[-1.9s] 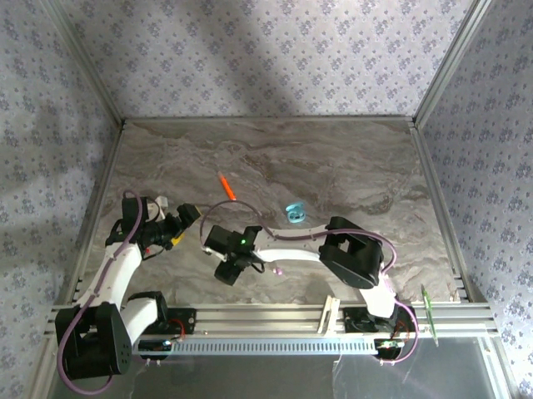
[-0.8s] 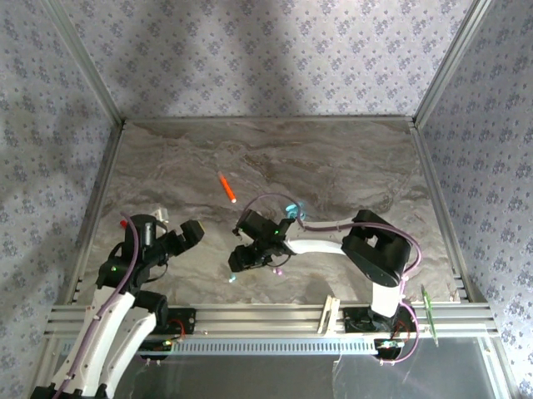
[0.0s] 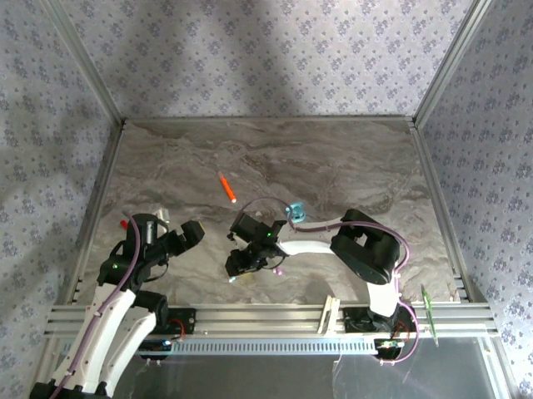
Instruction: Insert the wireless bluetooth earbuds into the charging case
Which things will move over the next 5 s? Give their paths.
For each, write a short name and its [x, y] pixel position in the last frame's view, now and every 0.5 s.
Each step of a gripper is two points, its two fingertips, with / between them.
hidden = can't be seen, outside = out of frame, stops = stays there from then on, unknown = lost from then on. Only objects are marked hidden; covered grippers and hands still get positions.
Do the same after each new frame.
blue earbud: [232, 279] [232, 279] [232, 280] [232, 280] [232, 281] [232, 281] [248, 262] [287, 233] [288, 220] stops
robot's left gripper: [178, 244]/[201, 230] [178, 244]/[201, 230] [178, 244]/[200, 230] [178, 244]/[200, 230] [178, 244]/[200, 230] [178, 244]/[200, 230] [188, 241]/[211, 230] [220, 236]/[244, 232] [228, 225]/[252, 222] stops
robot's right gripper: [230, 274]/[238, 272] [228, 274]/[235, 273] [226, 275]/[234, 274] [227, 276]/[234, 274] [229, 277]/[235, 275] [231, 276]/[234, 276] [247, 256]/[249, 255] [287, 227]/[290, 227] [293, 214]/[296, 214] stops

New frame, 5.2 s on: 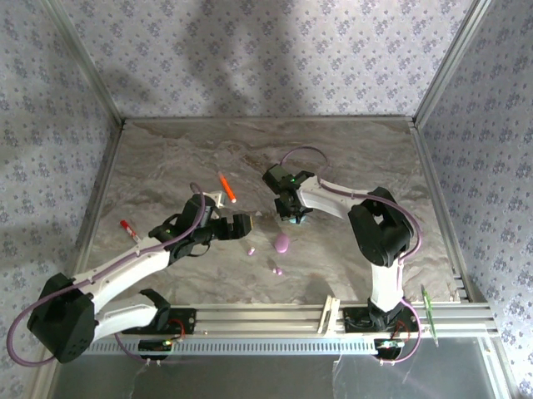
robot's left gripper: [224, 224]/[248, 222] [223, 224]/[248, 222] [222, 224]/[247, 222] [232, 226]/[256, 229] [231, 237]/[254, 244] [234, 238]/[259, 243] [250, 213]/[275, 215] [258, 194]/[281, 192] [267, 189]/[288, 186] [278, 180]/[291, 177] [284, 184]/[287, 183]
robot's right gripper: [292, 212]/[295, 212] [291, 213]/[296, 212] [289, 211]/[296, 209] [306, 213]/[322, 213] [323, 227]/[340, 229] [324, 230]/[339, 235] [321, 227]/[335, 232] [317, 227]/[328, 231] [314, 223]/[321, 227] [315, 222]/[316, 223] [309, 223]/[309, 223]

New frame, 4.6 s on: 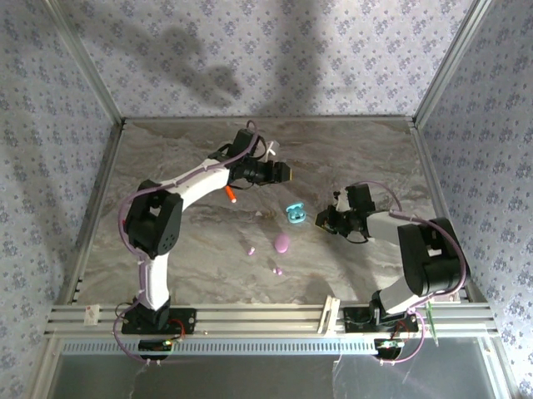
blue charging case: [296, 213] [296, 213] [296, 213] [296, 216] [297, 218] [296, 217] [294, 217] [294, 217] [294, 217] [301, 211] [309, 203]
robot's left gripper: [280, 180]/[290, 177] [284, 185]/[286, 184] [290, 195]/[291, 195] [292, 209]/[292, 209] [286, 212]/[288, 212] [274, 209]/[278, 209] [260, 210]/[267, 209] [235, 211]/[252, 208] [217, 217]/[240, 211] stops
robot's right gripper: [315, 223]/[315, 223] [307, 222]/[307, 222] [305, 221]/[305, 221] [305, 220]/[305, 220] [307, 218]/[307, 218] [300, 214]/[300, 214] [294, 216]/[295, 216] [282, 205]/[301, 203] [282, 221]/[302, 214] [288, 221]/[302, 215] [304, 203]/[319, 200]

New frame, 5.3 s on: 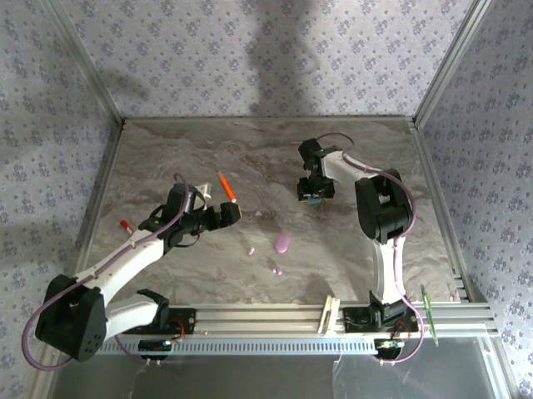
pink charging case: [282, 244] [282, 244] [283, 244] [284, 244] [286, 244] [289, 244] [291, 244] [291, 244] [291, 244] [291, 243] [294, 238]
robot's left gripper: [217, 219]/[239, 212] [223, 220]/[245, 216] [208, 227]/[231, 220] [203, 229]/[225, 220] [203, 229]/[225, 221] [204, 230]/[226, 221] [204, 229]/[226, 220] [204, 229]/[226, 220] [204, 229]/[226, 220] [206, 229]/[228, 221] [224, 232]/[245, 226]
robot's right gripper: [305, 199]/[321, 198] [303, 199]/[327, 197] [286, 222]/[310, 219] [273, 238]/[297, 232] [279, 241]/[299, 235] [281, 241]/[296, 237] [281, 242]/[295, 238] [280, 242]/[294, 238] [281, 242]/[293, 238] [283, 240]/[293, 238] [290, 235]/[300, 235]

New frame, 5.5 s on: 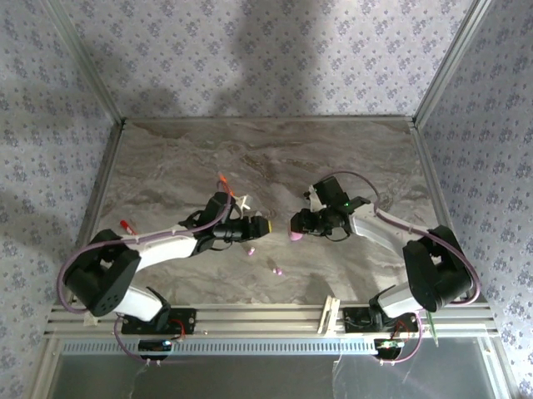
pink charging case: [297, 234] [293, 232] [291, 230] [290, 229] [290, 240] [290, 248] stops
robot's left gripper: [260, 231]/[270, 228] [274, 230]/[283, 227] [276, 229]/[285, 226] [274, 229]/[284, 226] [268, 229]/[278, 225] [256, 224]/[266, 220] [250, 225]/[261, 221] [247, 225]/[258, 221] [242, 225]/[253, 221] stops
robot's right gripper: [292, 228]/[300, 230] [290, 225]/[297, 228] [289, 225]/[295, 228] [291, 223]/[297, 227] [291, 225]/[298, 229] [289, 236]/[303, 239] [280, 249]/[299, 250] [274, 238]/[291, 240] [277, 246]/[294, 242] stops

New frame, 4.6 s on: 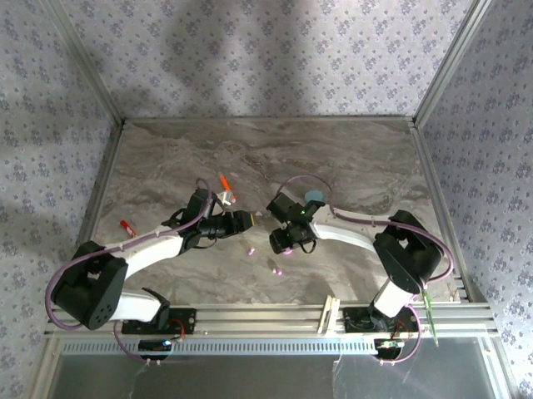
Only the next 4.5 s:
pink charging case: [286, 246] [286, 246] [287, 246] [288, 245] [288, 239] [289, 232] [288, 230] stops
robot's left gripper: [241, 226]/[253, 222] [241, 226]/[252, 222] [240, 226]/[251, 222] [240, 226]/[251, 222] [251, 229]/[260, 226] [264, 232]/[274, 227] [268, 230]/[278, 224] [270, 226]/[280, 221] [270, 225]/[280, 220] [264, 227]/[274, 221]
robot's right gripper: [278, 246]/[294, 240] [278, 245]/[292, 239] [279, 245]/[292, 240] [280, 245]/[291, 241] [281, 236]/[292, 234] [283, 227]/[292, 229] [282, 223]/[290, 226] [283, 223]/[290, 227] [287, 219]/[293, 223] [289, 217]/[294, 221]

